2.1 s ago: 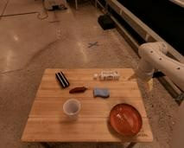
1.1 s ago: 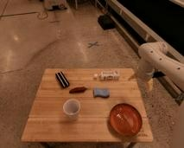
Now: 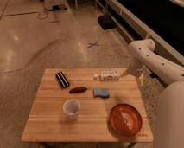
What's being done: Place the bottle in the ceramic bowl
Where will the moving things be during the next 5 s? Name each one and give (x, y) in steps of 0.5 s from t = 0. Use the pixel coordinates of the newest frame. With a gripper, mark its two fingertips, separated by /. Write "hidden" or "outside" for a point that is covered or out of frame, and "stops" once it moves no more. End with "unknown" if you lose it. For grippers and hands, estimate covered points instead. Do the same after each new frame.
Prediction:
robot's right gripper: (137, 87)/(119, 78) (127, 81)/(111, 74) (120, 79)/(104, 74) (112, 79)/(96, 76) (109, 80)/(93, 78) (108, 80)/(92, 78) (108, 78)/(93, 75) (110, 76)/(96, 71) (111, 76)/(97, 70) (115, 78)/(101, 72) (116, 79)/(103, 73)

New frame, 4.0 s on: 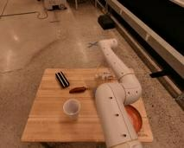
clear plastic bottle with white label: (108, 76) (108, 76) (109, 76) (109, 77) (110, 77) (110, 77) (111, 77) (111, 77) (111, 78) (112, 78) (113, 78)
robot's right gripper: (111, 76)/(97, 70) (115, 78)/(101, 72) (116, 79)/(103, 73) (116, 80)/(103, 74) (116, 80)/(103, 73) (116, 80)/(103, 73) (115, 80)/(103, 73) (115, 80)/(102, 73) (118, 81)/(105, 75) (119, 83)/(107, 76) (115, 81)/(110, 78)

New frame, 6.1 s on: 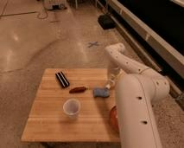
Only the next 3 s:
clear plastic bottle with white label: (113, 79) (115, 84) (117, 89) (119, 95) (122, 101) (122, 105) (122, 106)
robot's right gripper: (114, 82)/(108, 79) (113, 84)/(109, 83) (118, 91)/(114, 89) (121, 97)/(117, 95) (126, 104)/(116, 98) (128, 107)/(114, 99) (128, 109)/(114, 101)

